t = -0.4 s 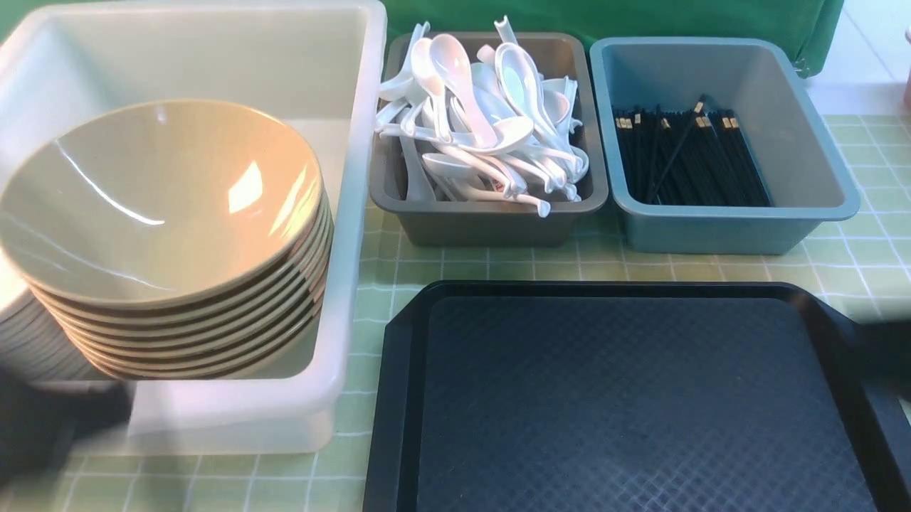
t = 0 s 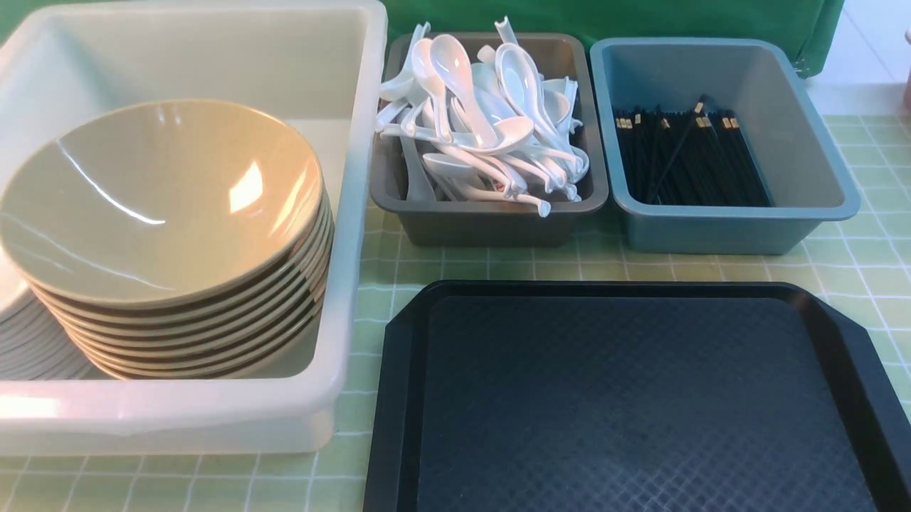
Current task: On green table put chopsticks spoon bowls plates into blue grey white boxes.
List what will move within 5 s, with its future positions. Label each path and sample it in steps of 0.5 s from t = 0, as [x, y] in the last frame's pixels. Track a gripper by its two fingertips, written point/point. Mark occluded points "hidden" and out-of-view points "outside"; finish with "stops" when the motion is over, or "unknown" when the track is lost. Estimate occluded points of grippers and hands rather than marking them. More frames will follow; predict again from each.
robot's left gripper: outside outside outside [6, 387]/[6, 387] [65, 468]/[65, 468] stops

